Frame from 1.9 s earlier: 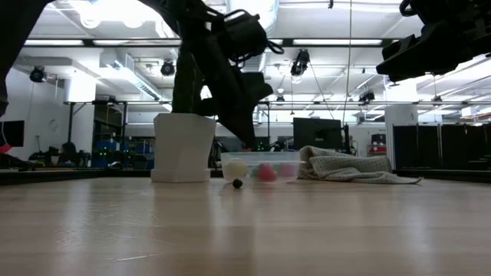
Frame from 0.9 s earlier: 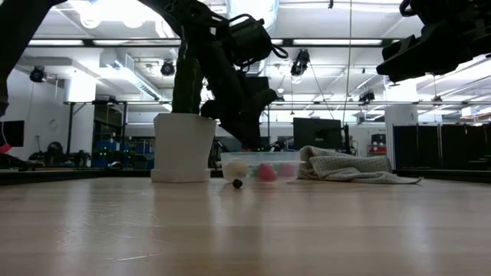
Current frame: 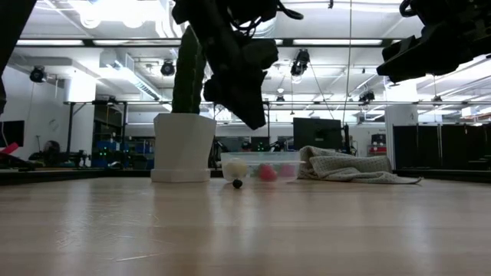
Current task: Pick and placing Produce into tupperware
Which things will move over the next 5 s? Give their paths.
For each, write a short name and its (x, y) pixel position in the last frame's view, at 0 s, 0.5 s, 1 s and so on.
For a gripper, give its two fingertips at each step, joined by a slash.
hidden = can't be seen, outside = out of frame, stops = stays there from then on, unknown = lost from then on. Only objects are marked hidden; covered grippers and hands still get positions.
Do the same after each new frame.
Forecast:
robot's left gripper: (257, 121)/(262, 119) (245, 129)/(251, 126) (234, 156)/(241, 156) (237, 165)/(250, 164) (234, 181)/(248, 181) (234, 182)/(248, 182) (235, 183)/(245, 183) (238, 184)/(239, 184) (237, 184)/(237, 184) (234, 178)/(234, 178) (234, 177)/(235, 177)

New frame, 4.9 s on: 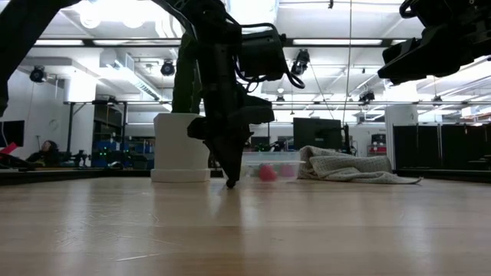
robot's left gripper: (234, 177)/(235, 177) (234, 177)/(236, 177) (226, 180)/(234, 181) (231, 183)/(239, 183) (230, 183)/(238, 183) (230, 183)/(238, 183) (229, 184)/(236, 184) (226, 190)/(226, 190) (225, 189)/(225, 189) (229, 183)/(229, 183) (226, 184)/(229, 184)

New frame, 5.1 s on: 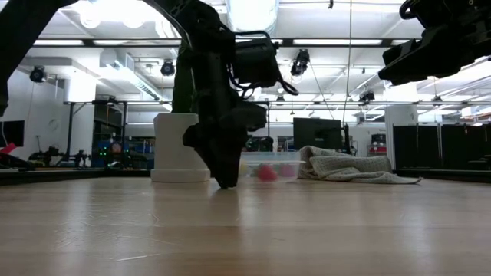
robot's left gripper: (225, 185)/(231, 184) (224, 185)/(233, 184) (225, 185)/(234, 184) (222, 193)/(223, 193) (219, 198)/(220, 198) (224, 186)/(225, 186) (224, 182)/(225, 182) (233, 169)/(234, 169) (236, 164)/(236, 164) (232, 111)/(234, 110) (176, 27)/(178, 25)
robot's right gripper: (383, 75)/(380, 76) (383, 75)/(380, 76) (383, 75)/(380, 76) (383, 75)/(381, 76) (383, 75)/(380, 76) (383, 75)/(380, 76) (383, 75)/(380, 76) (383, 75)/(380, 76) (383, 76)/(381, 77) (373, 58)/(369, 59) (299, 85)/(296, 88)

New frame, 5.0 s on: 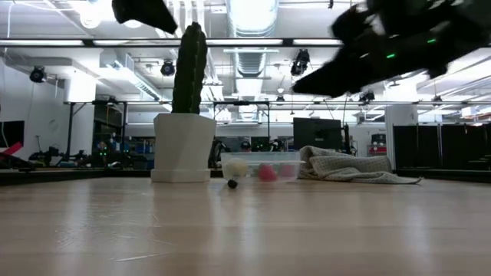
robot's left gripper: (176, 27)/(178, 25) (153, 31)/(154, 28) (150, 32)/(151, 29) (150, 32)/(151, 29) (147, 42)/(148, 39) (147, 44)/(148, 41) (145, 48)/(146, 45) (144, 50)/(145, 47) stops
robot's right gripper: (299, 85)/(296, 88) (239, 139)/(237, 144) (228, 171)/(227, 172) (234, 140)/(232, 143) (240, 155)/(236, 150) (235, 182)/(232, 173) (234, 184)/(230, 175) (236, 186)/(233, 179) (236, 185)/(235, 181) stops

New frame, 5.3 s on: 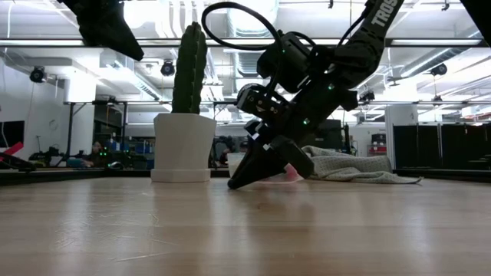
dark blueberry: (232, 184) (232, 171) (246, 132) (262, 154) (274, 172) stops
robot's left gripper: (142, 52)/(142, 50) (141, 52)/(142, 50) (140, 53)/(141, 50) (140, 53)/(141, 50) (149, 42)/(150, 39) outside outside (123, 6)/(121, 3) (131, 36)/(128, 32) (137, 47)/(134, 44) (115, 36)/(112, 32)
robot's right gripper: (236, 183)/(235, 181) (235, 169)/(234, 168) (247, 131)/(247, 130) (267, 142)/(267, 141) (258, 103)/(258, 103) outside outside/(395, 11) (392, 6)/(385, 15) (380, 29)/(374, 38) (365, 46)/(360, 55) (385, 29)/(376, 42)

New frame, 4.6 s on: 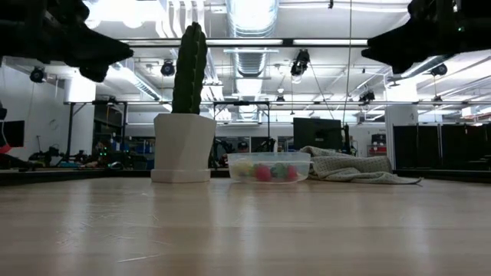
robot's left gripper: (132, 51)/(129, 47) (115, 37)/(112, 33) (114, 35)/(110, 31) (112, 44)/(108, 41) (110, 45)/(110, 45) (110, 49)/(110, 49) (110, 45)/(110, 45) (122, 73)/(122, 73) stops
robot's right gripper: (366, 45)/(361, 54) (387, 33)/(377, 47) (398, 27)/(384, 42) (398, 36)/(387, 47) (390, 42)/(390, 42) (387, 60)/(387, 60) (390, 60)/(390, 60) (389, 58)/(389, 58) (387, 63)/(387, 63) (386, 68)/(386, 68) (386, 71)/(386, 71)

